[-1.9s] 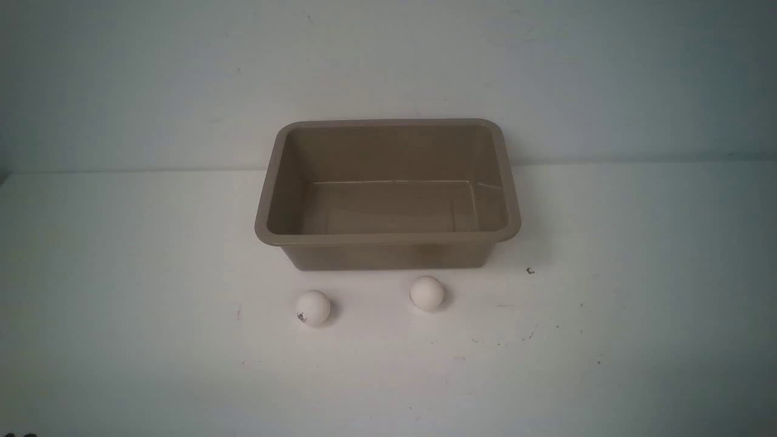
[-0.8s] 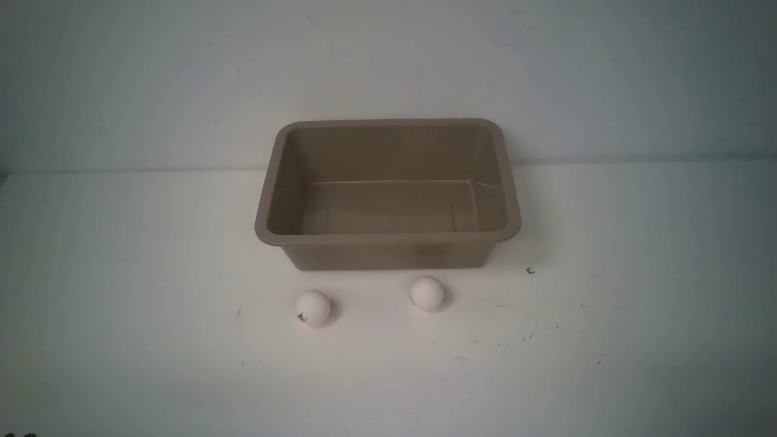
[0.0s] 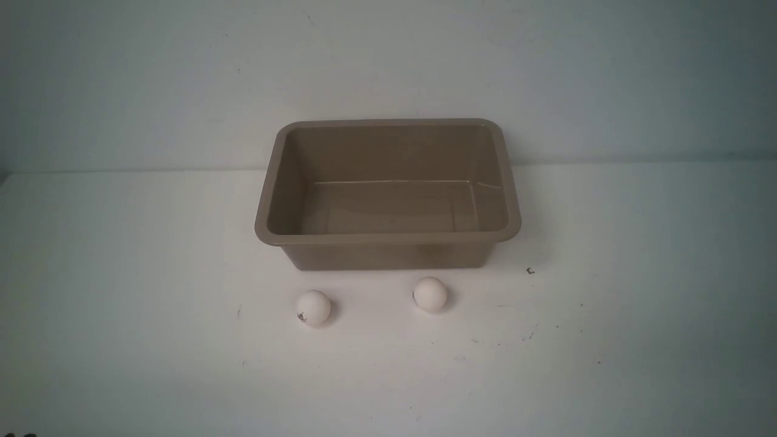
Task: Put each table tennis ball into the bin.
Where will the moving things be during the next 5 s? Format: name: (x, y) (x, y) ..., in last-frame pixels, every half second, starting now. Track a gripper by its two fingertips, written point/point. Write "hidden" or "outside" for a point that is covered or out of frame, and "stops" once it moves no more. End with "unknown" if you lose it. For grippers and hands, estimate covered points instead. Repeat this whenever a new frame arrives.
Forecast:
robot's left gripper: outside outside outside (36, 432)/(45, 431) outside (9, 380)/(12, 377) (13, 382)/(17, 379) (7, 374)/(28, 359) (51, 359)/(97, 367) (57, 340)/(104, 356) (57, 284)/(103, 307)
robot's right gripper: outside outside outside outside outside outside outside outside (766, 436)/outside outside (715, 435)/(762, 381)

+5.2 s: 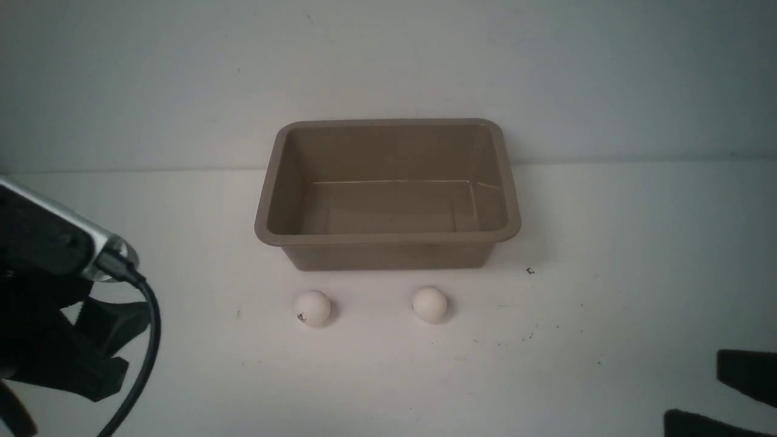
white table tennis ball: (430, 303) (430, 303) (430, 303) (430, 303) (430, 303) (430, 303) hidden hidden hidden hidden (438, 225)
robot's left gripper: (99, 289)/(145, 316) (141, 263)/(189, 280) (151, 264)/(198, 284) (152, 264)/(198, 286) (155, 270)/(200, 296) (156, 271)/(200, 297) stops
robot's right gripper: (682, 419)/(722, 368) (618, 323)/(651, 289) (531, 318)/(551, 285) (480, 312)/(510, 291) (441, 329)/(471, 306) (430, 312)/(464, 288) (415, 306)/(450, 284) (406, 306)/(441, 286) (402, 307)/(431, 290) (402, 321)/(423, 305) (419, 265)/(440, 242)

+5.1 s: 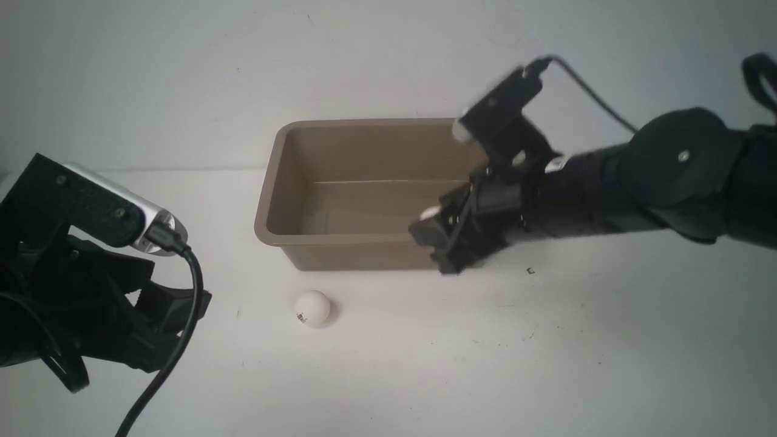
white table tennis ball: (438, 225) (446, 195) (459, 244) hidden hidden hidden hidden hidden hidden hidden hidden
white table tennis ball with logo: (313, 308) (313, 308) (313, 308) (313, 308) hidden hidden hidden (356, 188) hidden (373, 206) (387, 200)
robot's left gripper: (158, 276)/(202, 302) (163, 276)/(206, 302) (221, 299)/(256, 325) (258, 294)/(299, 306) (295, 300)/(332, 318) (296, 299)/(331, 315) (351, 308)/(371, 318) (320, 151)/(342, 173) (340, 141)/(370, 164) (284, 17)/(327, 40) outside/(332, 20)
robot's right gripper: (419, 225)/(441, 202) (433, 187)/(453, 167) (444, 86)/(496, 42) (449, 54)/(497, 10) (449, 54)/(496, 10) (450, 55)/(496, 10) (451, 55)/(496, 9) (446, 64)/(490, 17) outside outside outside

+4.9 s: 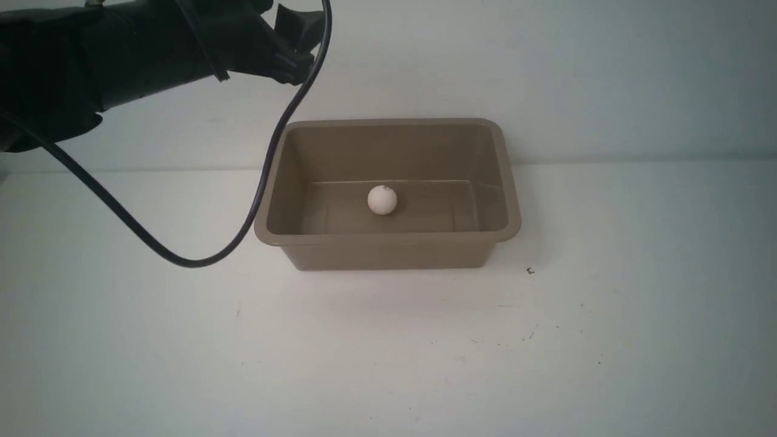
white table tennis ball with logo: (382, 200) (398, 199) (411, 199) stops
robot's left gripper: outside/(325, 19) outside/(344, 22) outside/(354, 24) outside/(357, 25) (396, 16)/(425, 55) outside/(429, 5) (53, 84)/(118, 111) outside/(50, 362) (26, 430)/outside outside outside
robot's right gripper: outside outside outside (743, 419)/outside stops

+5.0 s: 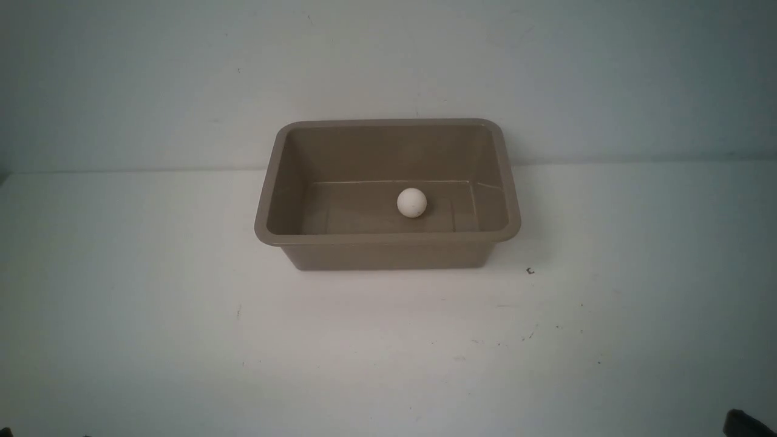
robot's right gripper: (742, 419)/outside (753, 418)/outside outside (776, 431)/outside stops

